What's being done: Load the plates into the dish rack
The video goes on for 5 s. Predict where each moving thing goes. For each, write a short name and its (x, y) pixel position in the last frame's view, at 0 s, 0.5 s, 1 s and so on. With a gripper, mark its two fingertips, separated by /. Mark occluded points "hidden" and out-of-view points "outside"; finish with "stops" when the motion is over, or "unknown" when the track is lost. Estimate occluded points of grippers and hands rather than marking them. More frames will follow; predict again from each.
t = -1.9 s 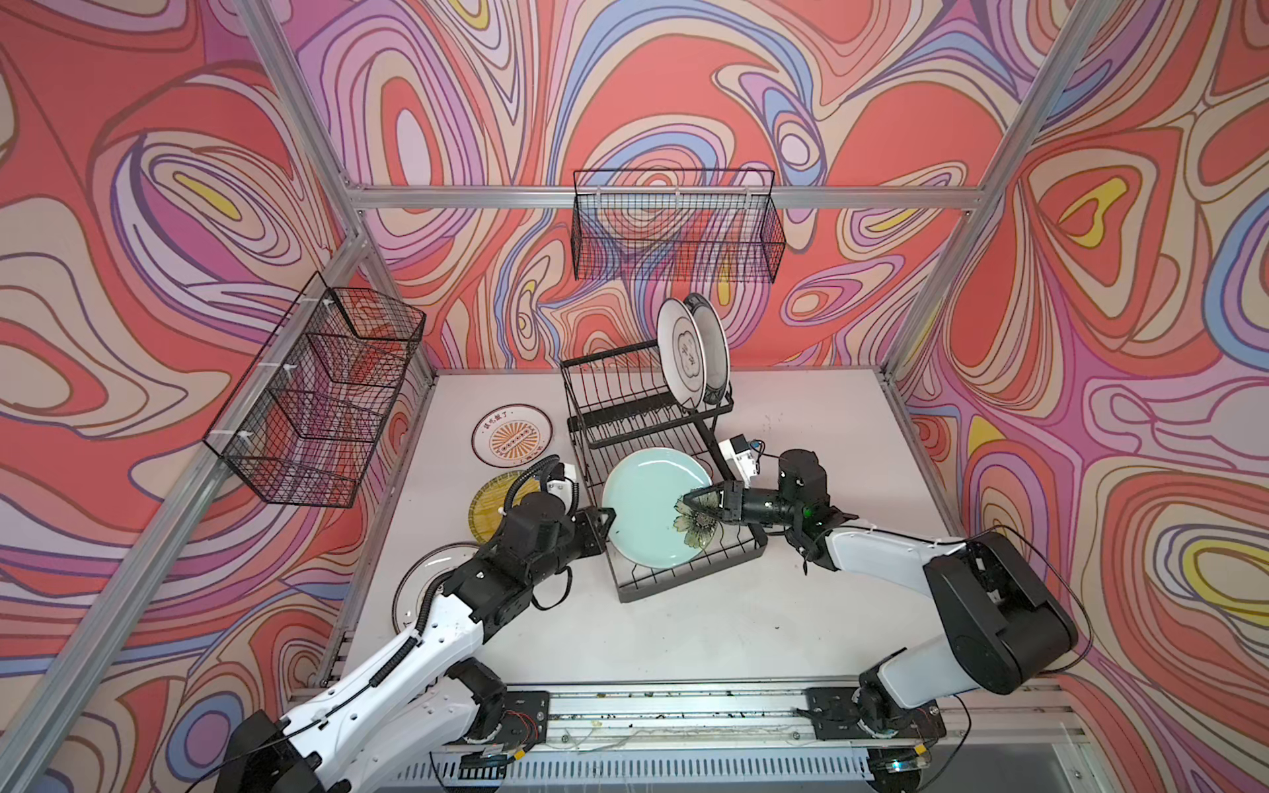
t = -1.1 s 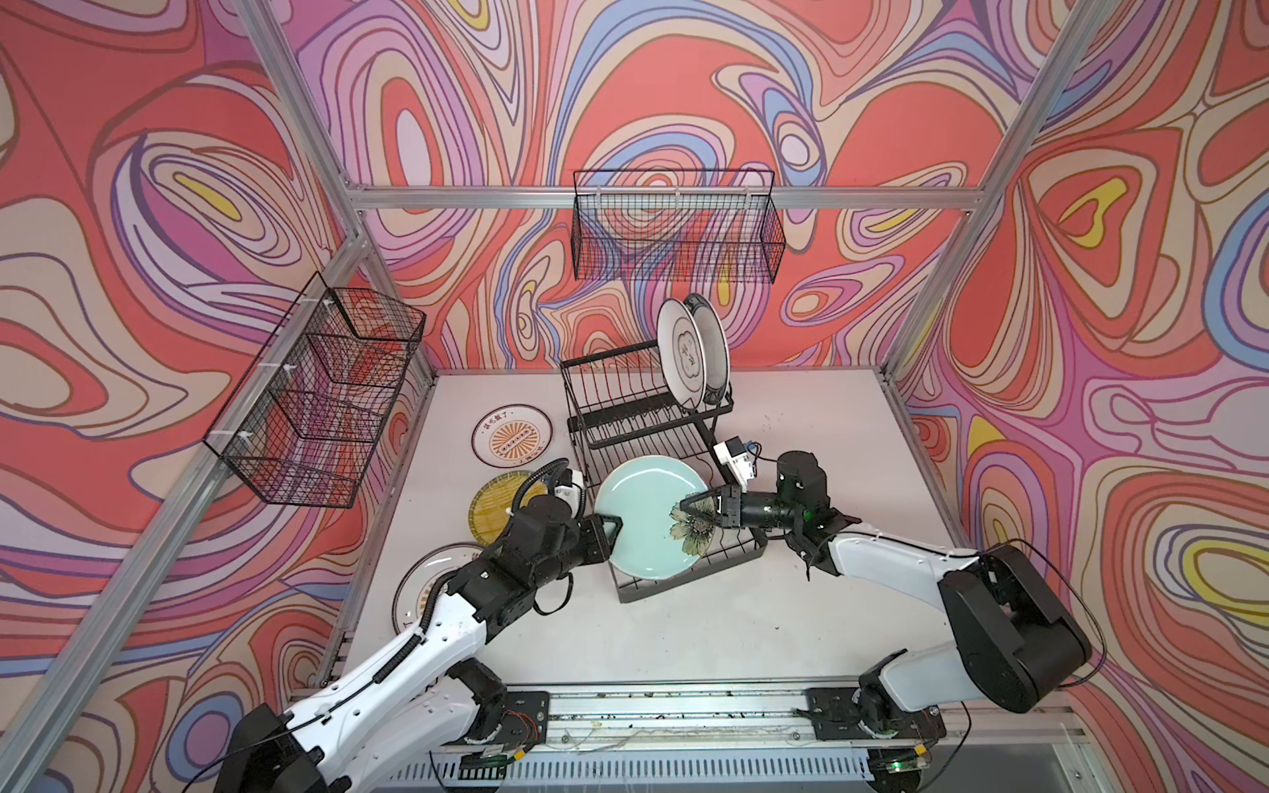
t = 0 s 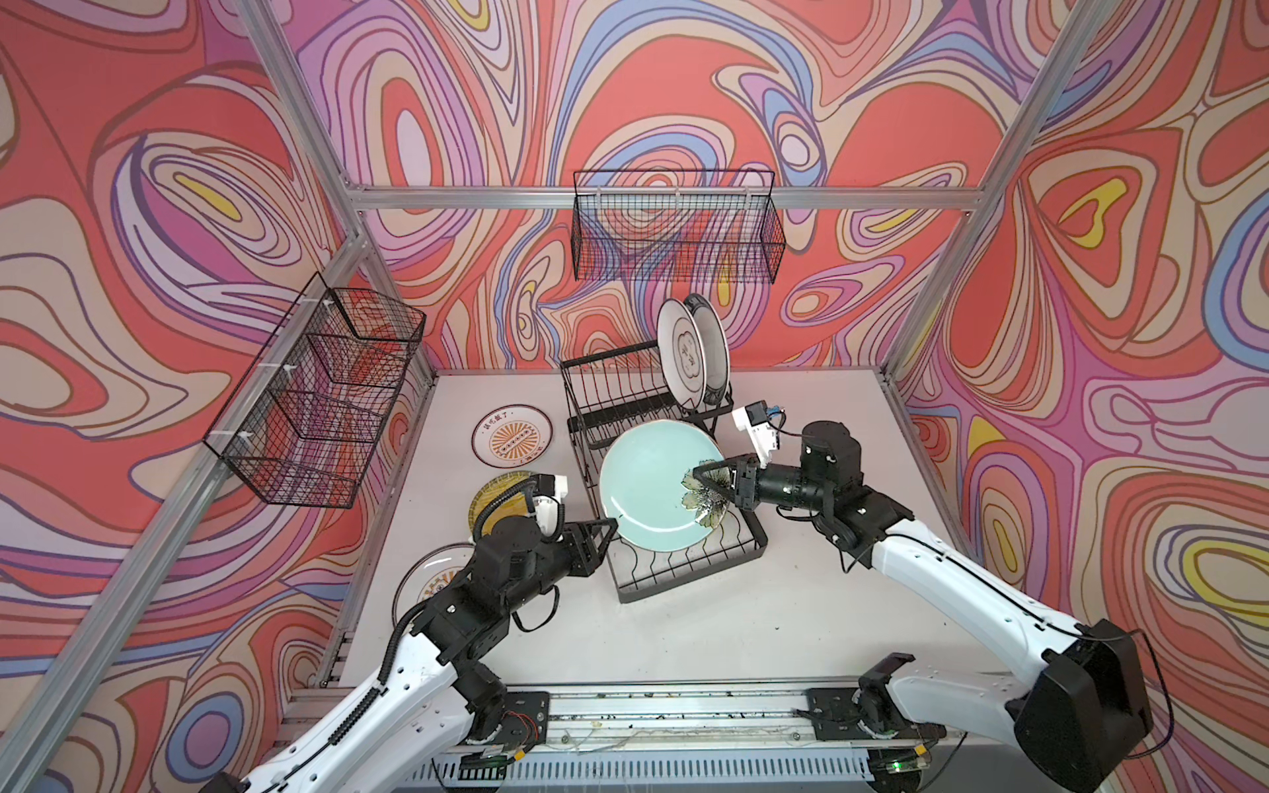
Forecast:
mint green flower plate: (662, 486) (662, 435) (666, 397) (657, 374) (648, 360) (646, 353) (645, 349) (643, 347) (645, 346) (647, 351) (647, 357)
robot's left gripper: (601, 524)/(616, 523) (596, 526)/(611, 526) (617, 520)/(636, 527) (638, 525)/(658, 536) (620, 519)/(640, 528) (616, 521)/(636, 530) (609, 521)/(629, 530) stops
robot's right gripper: (694, 471)/(696, 470) (696, 416)/(697, 414) (701, 388)/(704, 386) (693, 366)/(698, 364) (675, 353)/(680, 351) (673, 346)/(678, 345) (667, 347)/(672, 346) (667, 342)/(672, 340) (670, 340)/(675, 339) (671, 350)/(676, 348) (667, 355)/(673, 354)

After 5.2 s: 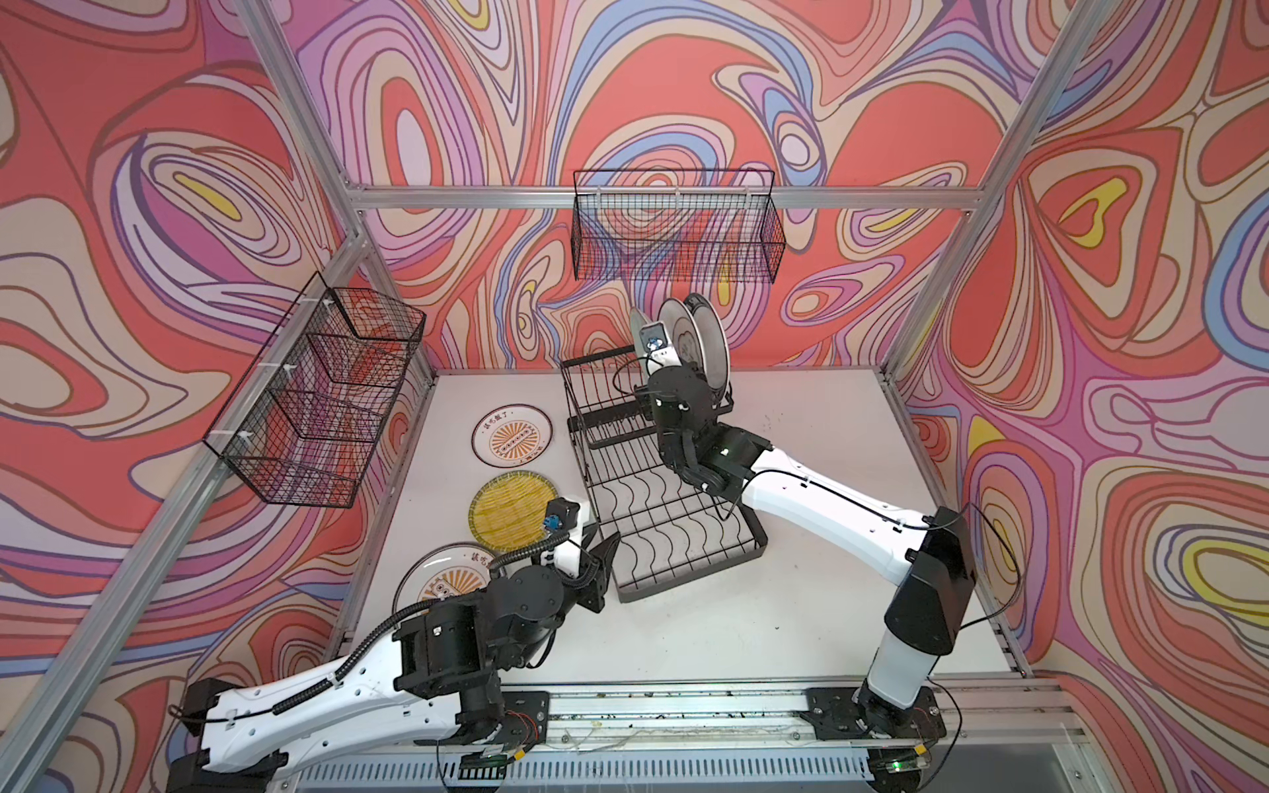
robot's left gripper: (600, 526)/(620, 535) (598, 527)/(618, 535) (598, 527)/(618, 535) (597, 527)/(618, 535) (596, 527)/(616, 535) (596, 527)/(616, 535) (597, 527)/(618, 535) (577, 529)/(604, 536) (539, 529)/(568, 531) (531, 556)/(558, 552) (553, 564)/(575, 559)
robot's right gripper: (666, 357)/(671, 356) (665, 358)/(670, 357) (668, 359)/(673, 358) (669, 358)/(674, 357) (667, 360)/(680, 357) (657, 353)/(680, 348) (661, 344)/(693, 336) (663, 364)/(694, 351) (699, 390)/(728, 380) (722, 433)/(750, 427) (746, 473)/(773, 476)

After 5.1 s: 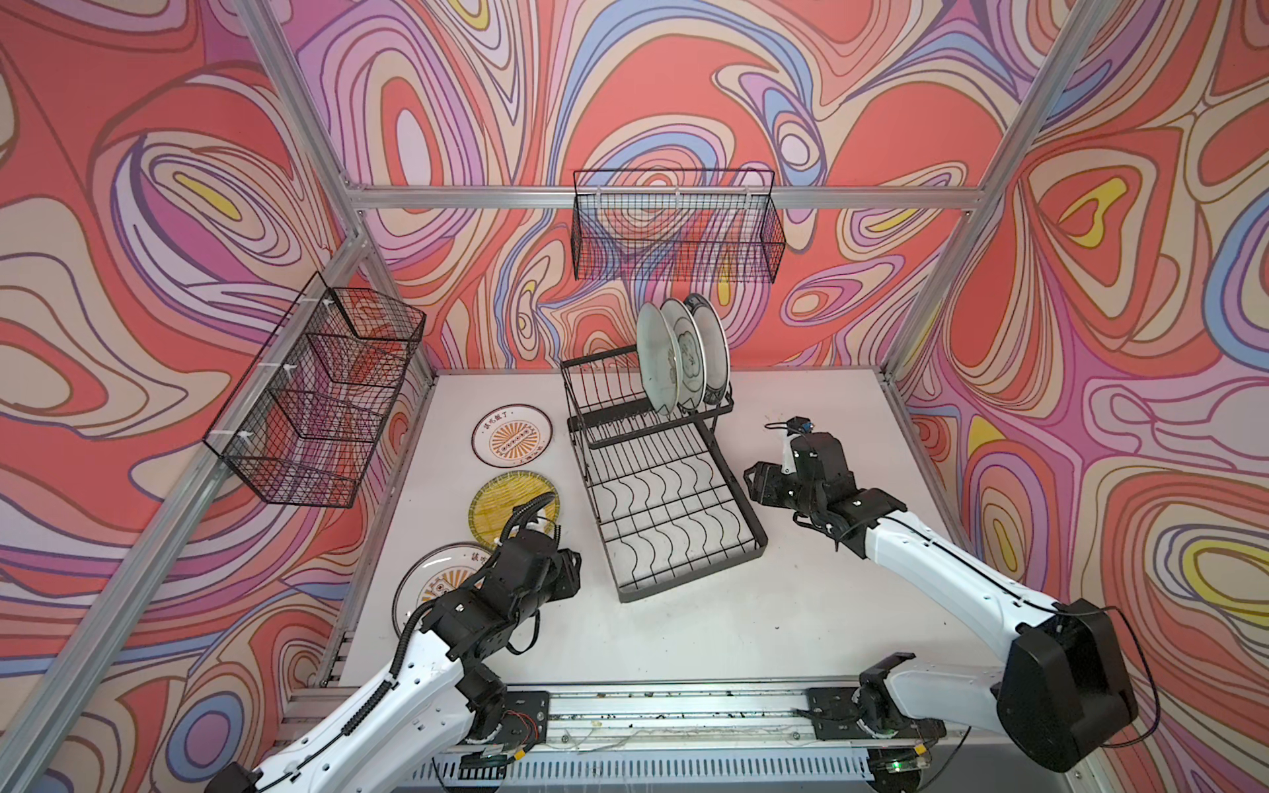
robot's left gripper: (557, 562)/(579, 557) (574, 559)/(592, 554) (578, 556)/(596, 550) (585, 554)/(601, 548) (588, 552)/(605, 546) (590, 554)/(606, 549) (590, 554)/(606, 549) (589, 553)/(605, 548) (587, 553)/(604, 548) (582, 554)/(598, 549) (577, 557)/(594, 551)
robot's right gripper: (745, 475)/(772, 478) (734, 482)/(754, 484) (731, 482)/(748, 484) (731, 487)/(745, 489) stops

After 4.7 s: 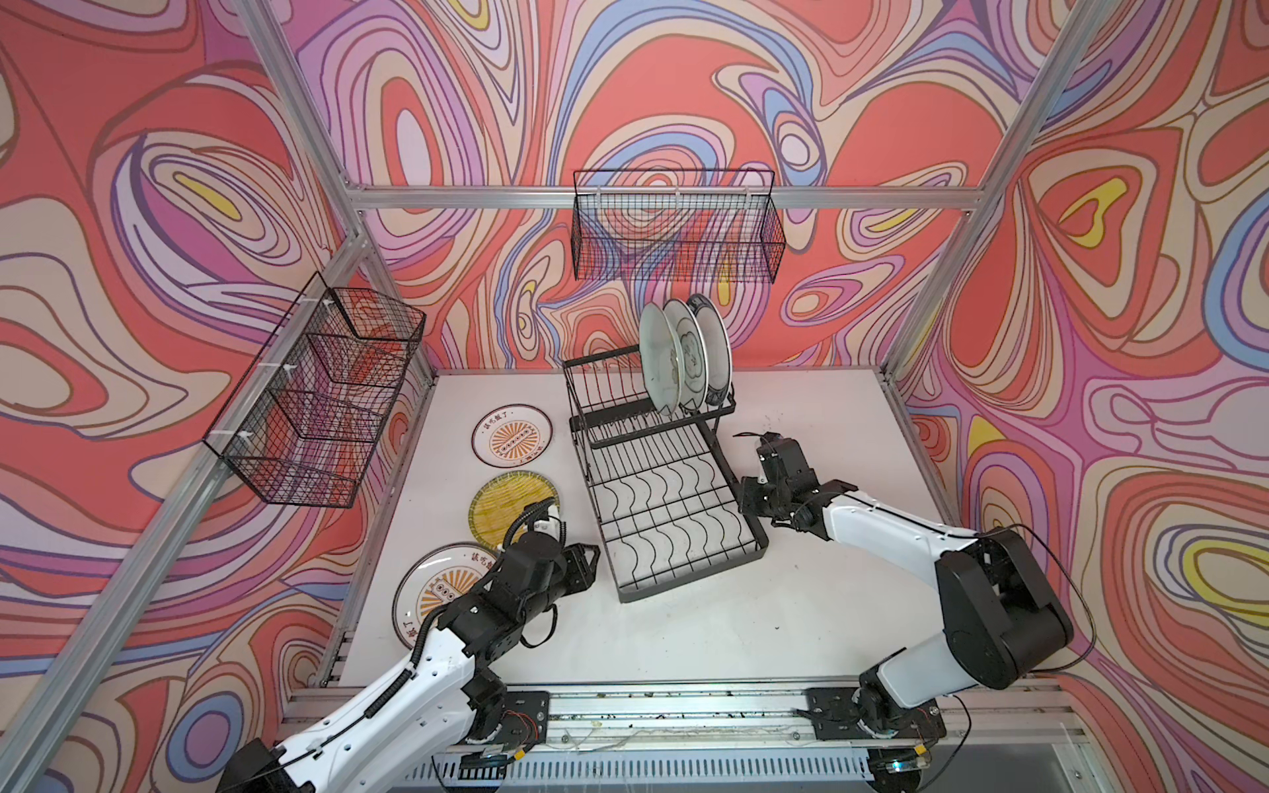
robot's left gripper: (581, 554)/(598, 549) (573, 557)/(591, 552) (556, 556)/(578, 549) (547, 549)/(572, 542) (531, 539)/(556, 530) (509, 538)/(533, 526) (489, 544)/(515, 530) stops
robot's right gripper: (746, 495)/(746, 495) (749, 494)/(750, 495) (754, 489)/(765, 491) (759, 478)/(775, 482) (724, 485)/(739, 488) (607, 531)/(624, 532) (551, 522)/(568, 526) (529, 525)/(548, 532) (540, 529)/(558, 537) stops

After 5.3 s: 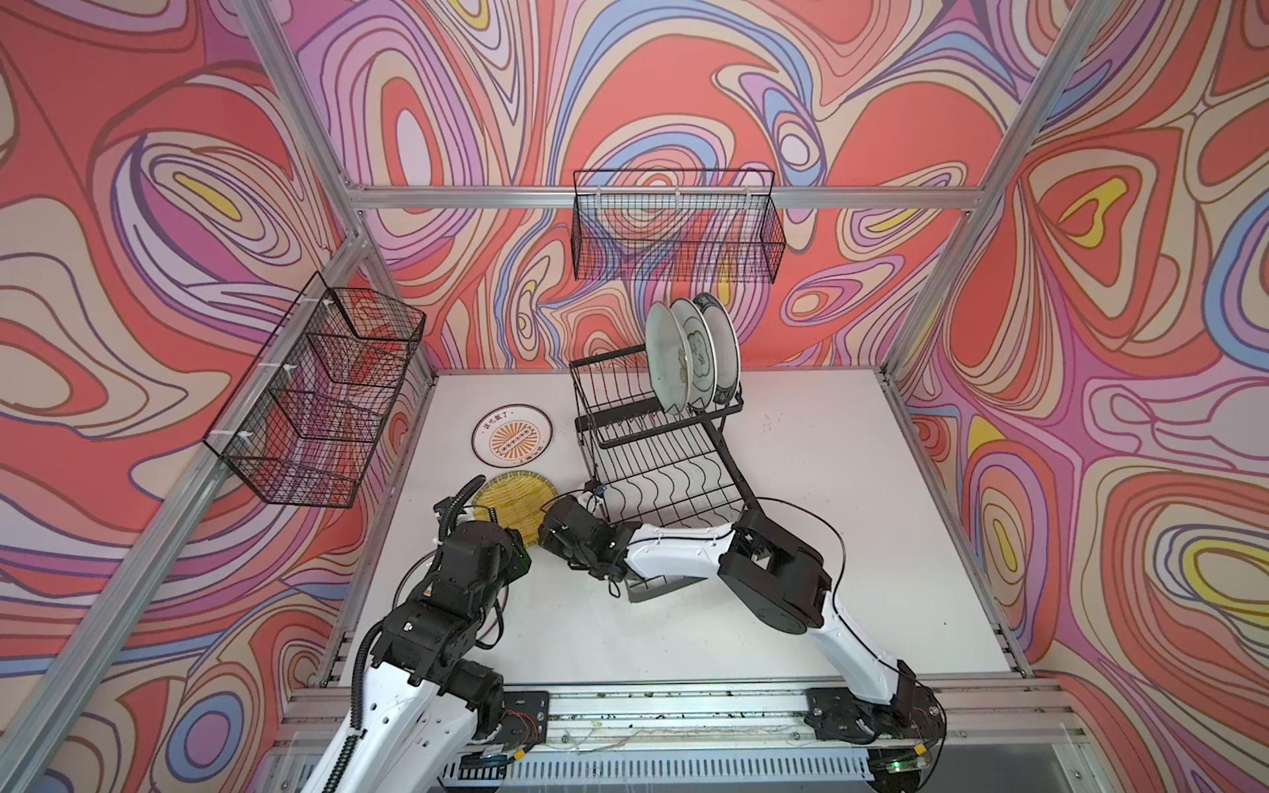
yellow woven plate: (514, 510) (514, 510) (512, 510) (512, 508) (516, 507) (521, 502) (528, 500) (535, 516) (551, 547) (566, 558) (598, 537)
robot's left gripper: (493, 547)/(518, 533) (494, 547)/(519, 533) (494, 547)/(519, 533) (494, 547)/(519, 533) (494, 547)/(518, 533) (494, 547)/(518, 533) (494, 547)/(519, 533) (495, 538)/(520, 524) (496, 532)/(522, 520) (516, 522)/(541, 513) (541, 516)/(564, 511)
robot's right gripper: (542, 526)/(556, 534) (538, 522)/(548, 528) (543, 521)/(546, 524) (544, 518)/(545, 518) (550, 516)/(551, 517) (553, 511)/(554, 511) (558, 503)/(558, 504) (566, 518)/(566, 518) (583, 542)/(584, 543) (598, 553)/(599, 553) (650, 524)/(651, 524)

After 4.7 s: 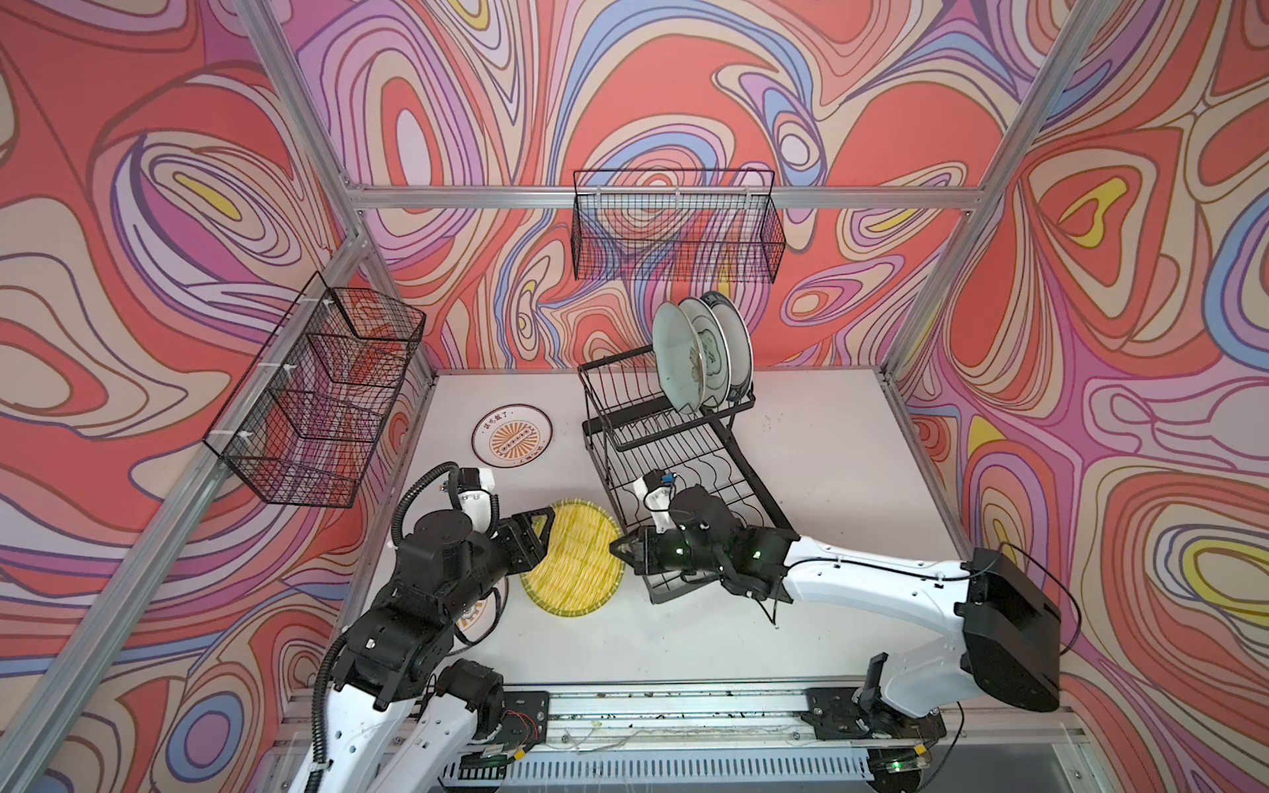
yellow woven plate: (571, 557) (617, 523) (621, 510) (609, 502) (610, 497) (612, 492) (615, 487) (616, 484) (621, 484) (642, 465) (657, 420)
robot's left gripper: (529, 518)/(552, 511) (549, 518)/(572, 515) (559, 520)/(581, 517) (574, 517)/(590, 518) (579, 513)/(587, 514) (583, 507)/(584, 507) (587, 505)/(588, 505) (587, 502)/(588, 503) (585, 501)/(589, 502) (574, 505)/(590, 505) (564, 508)/(581, 507)
robot's right gripper: (612, 547)/(612, 547) (659, 515)/(660, 515) (666, 502)/(666, 502) (658, 493)/(659, 493) (659, 490)/(659, 490) (661, 481)/(661, 481) (652, 484)/(657, 481) (644, 486)/(647, 485) (644, 485)/(644, 485) (672, 475)/(672, 475) (697, 424)/(697, 424)

